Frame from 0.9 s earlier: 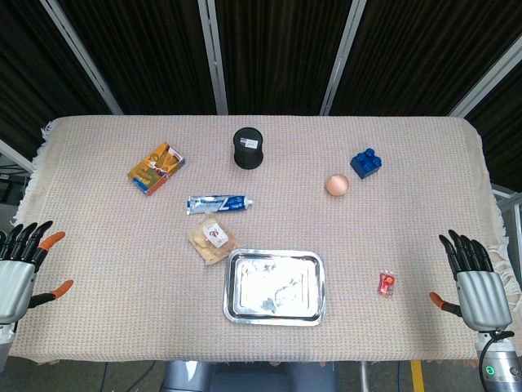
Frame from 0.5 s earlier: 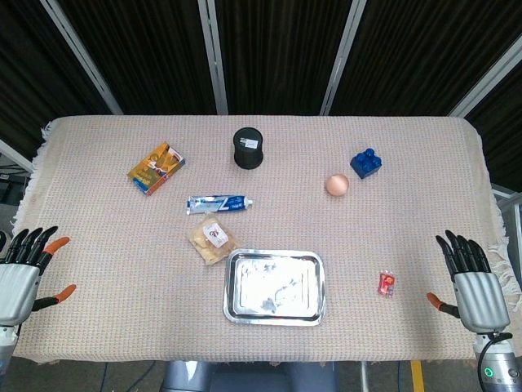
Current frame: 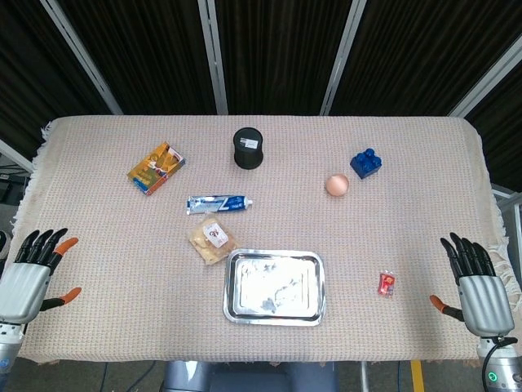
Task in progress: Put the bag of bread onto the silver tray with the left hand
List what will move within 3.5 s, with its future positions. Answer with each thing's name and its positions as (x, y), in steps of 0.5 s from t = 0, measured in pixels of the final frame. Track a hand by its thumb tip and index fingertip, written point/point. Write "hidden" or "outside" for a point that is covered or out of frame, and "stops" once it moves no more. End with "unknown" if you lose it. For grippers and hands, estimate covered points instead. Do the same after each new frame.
clear bag of bread: (212, 239) (212, 239) (213, 240) (219, 241) (242, 247) (277, 282) (281, 293) (281, 293)
left robot hand: (80, 289)/(77, 239) (130, 269)/(144, 216) (189, 263)/(215, 219) (211, 259)/(236, 222) (233, 261)/(254, 231) (262, 289)/(293, 259) (246, 279)/(279, 238) (170, 247)/(183, 198)

